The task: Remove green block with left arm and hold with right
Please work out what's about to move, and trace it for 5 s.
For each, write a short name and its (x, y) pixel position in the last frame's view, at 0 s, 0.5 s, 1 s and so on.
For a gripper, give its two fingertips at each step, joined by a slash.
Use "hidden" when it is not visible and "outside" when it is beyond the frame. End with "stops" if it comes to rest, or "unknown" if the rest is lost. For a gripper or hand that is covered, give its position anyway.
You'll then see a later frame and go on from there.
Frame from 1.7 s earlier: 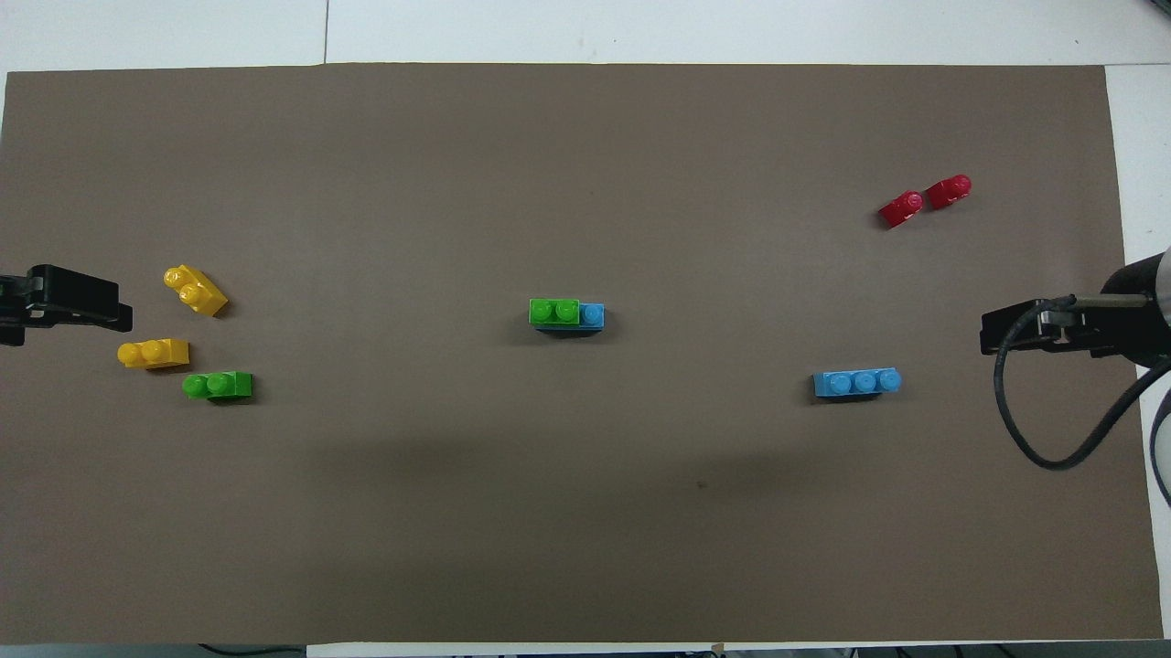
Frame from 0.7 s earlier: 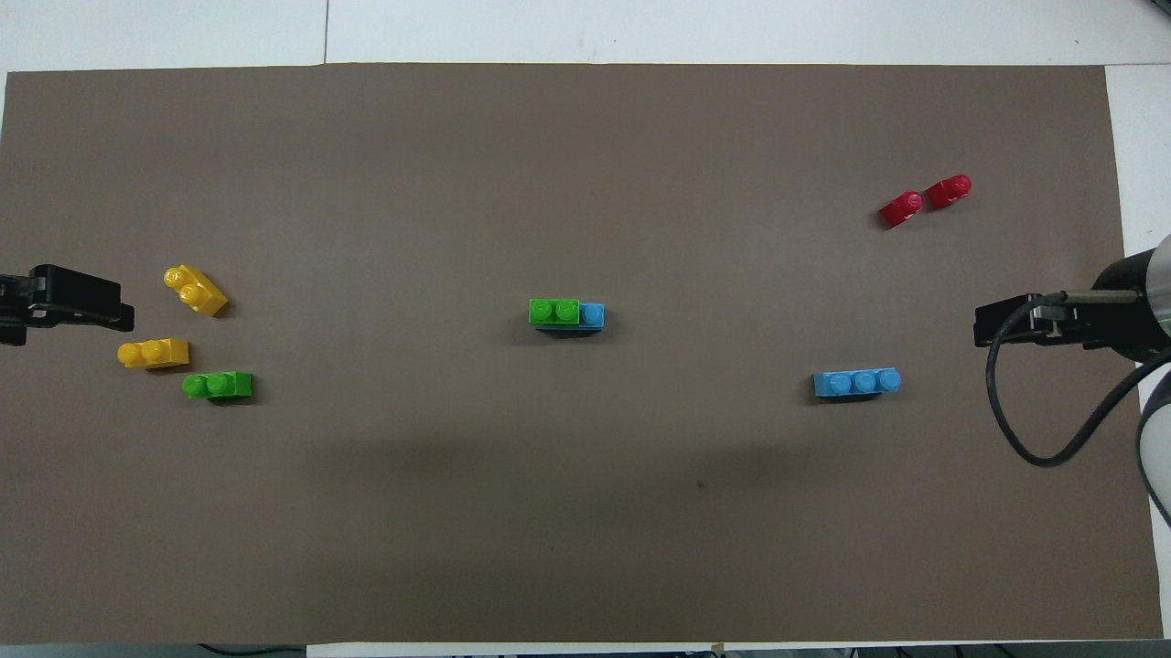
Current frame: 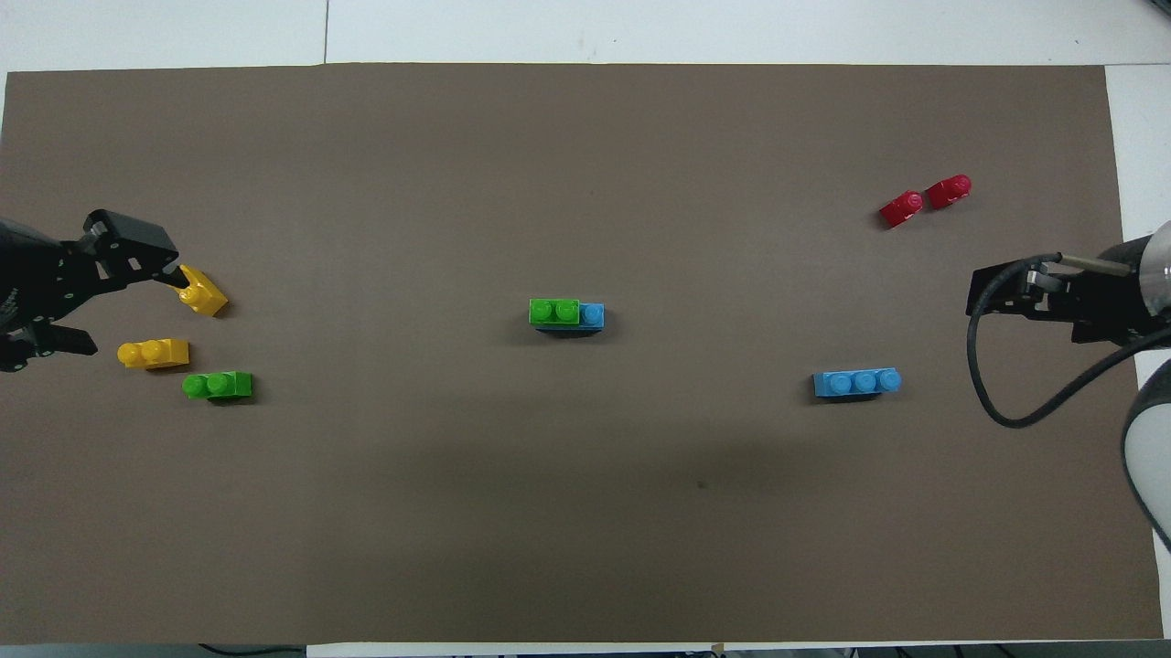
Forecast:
robot's left gripper: (177, 276)/(91, 339) (277, 246)/(244, 341) (380, 276)/(379, 368) (467, 277)/(480, 356) (509, 279)/(522, 351) (532, 276)/(546, 342) (531, 271)/(545, 336) (532, 277)/(546, 341) (532, 280)/(545, 343) stops
robot's right gripper: (1072, 329)/(973, 303) (912, 354)/(865, 285) (814, 357)/(787, 285) (737, 335)/(723, 266) (685, 325)/(678, 258) (658, 336)/(651, 274) (641, 337)/(635, 277) (611, 341)/(607, 282) (606, 340)/(603, 282) (592, 341)/(589, 283) (594, 331)/(592, 289)

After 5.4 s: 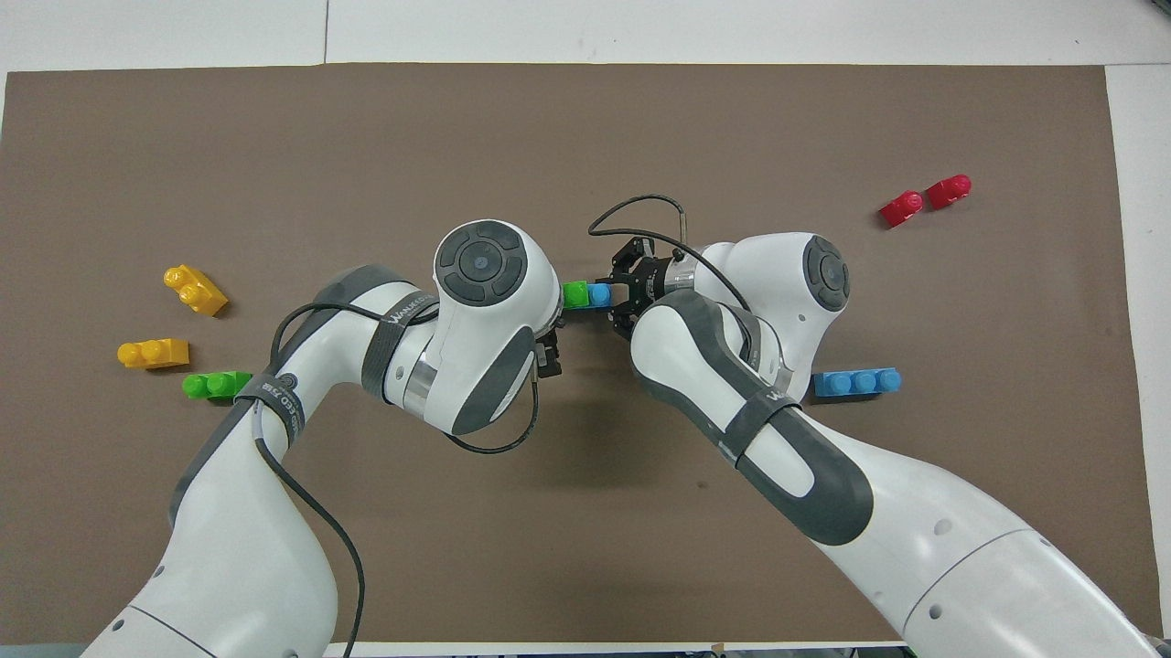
green block: (564, 294) (568, 293) (569, 292) hidden hidden hidden hidden (386, 279) (313, 305) (284, 325) (266, 320)
long blue block: (576, 298) (580, 297) (582, 296) (582, 296) (582, 296) (579, 295) (577, 292) (596, 280) (694, 252) (801, 243) (831, 255)
robot's left gripper: (535, 286)/(549, 350) (535, 283)/(550, 346) (539, 271)/(558, 335) (560, 278)/(577, 341) (558, 280)/(567, 311) (557, 283)/(563, 307) (492, 264)/(497, 292) (353, 259)/(347, 286) (301, 302)/(283, 323) (278, 303)/(262, 322) (270, 301)/(256, 321)
robot's right gripper: (602, 307)/(602, 284) (608, 305)/(608, 282) (608, 305)/(608, 282) (608, 305)/(608, 282) (608, 306)/(607, 283) (607, 306)/(606, 283) (609, 302)/(608, 279) (622, 291)/(621, 267) (734, 241)/(732, 216) (839, 251)/(836, 227) (855, 270)/(852, 247)

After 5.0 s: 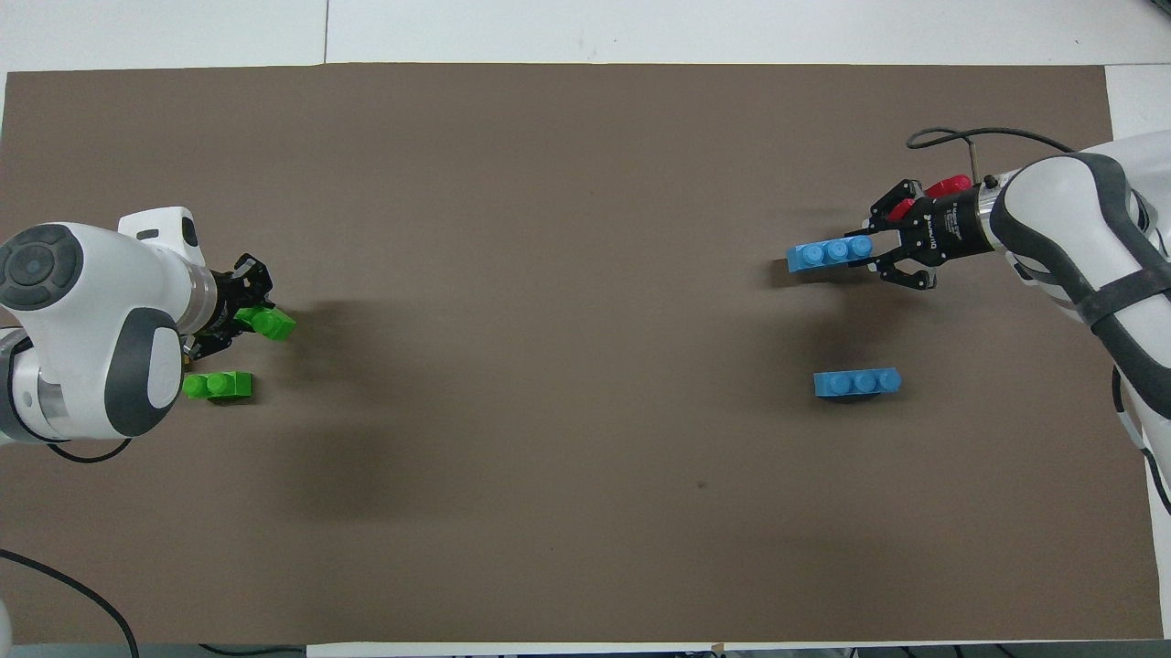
robot's left gripper: (268, 301)/(254, 321) (273, 297)/(260, 318) (281, 276)/(240, 328) (253, 246)/(206, 302) (188, 265)/(106, 301) (133, 321)/(34, 337) (105, 324)/(2, 340) (104, 320)/(0, 336) stops
robot's right gripper: (854, 268)/(851, 245) (858, 278)/(854, 255) (858, 278)/(854, 255) (843, 279)/(836, 245) (865, 274)/(853, 208) (908, 253)/(890, 179) (1037, 250)/(984, 171) (1149, 286)/(1056, 243) outside/(1068, 273) (1149, 287)/(1044, 274) (1154, 292)/(1045, 281)

